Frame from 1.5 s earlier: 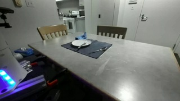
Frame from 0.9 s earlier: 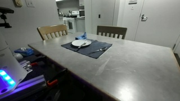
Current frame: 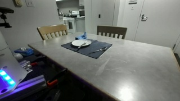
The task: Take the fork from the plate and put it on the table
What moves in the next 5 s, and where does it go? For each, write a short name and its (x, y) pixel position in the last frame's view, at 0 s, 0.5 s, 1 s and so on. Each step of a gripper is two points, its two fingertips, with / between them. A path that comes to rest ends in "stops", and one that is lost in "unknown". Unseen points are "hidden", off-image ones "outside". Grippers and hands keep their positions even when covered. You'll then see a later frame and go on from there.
gripper: outside outside outside outside/(84, 1) (96, 9)/(86, 10) (97, 19)/(87, 19) (97, 20)/(88, 20) (93, 27)/(84, 27) (91, 34)/(82, 33) (90, 35)/(82, 34) (88, 37)/(80, 36)

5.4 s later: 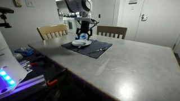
silver fork: (83, 44) (83, 44) (83, 44) (83, 44) (83, 44) (83, 45) (83, 45) (84, 44) (85, 44) (85, 46) (87, 45)
gripper: (88, 40)/(79, 40) (87, 41)/(78, 41) (86, 42)/(78, 42) (86, 43)/(78, 43) (86, 44)/(79, 44) (84, 45)/(82, 45) (84, 45)/(83, 45) (85, 44)/(84, 44) (87, 44)/(86, 44) (87, 45)/(86, 44) (92, 44)/(91, 43)

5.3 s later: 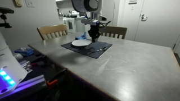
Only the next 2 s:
silver fork: (90, 44) (90, 47) (90, 49) stops
gripper: (94, 42)/(93, 42) (93, 46)/(93, 46) (93, 48)/(92, 47) (95, 47)/(90, 45) (96, 42)/(88, 40)

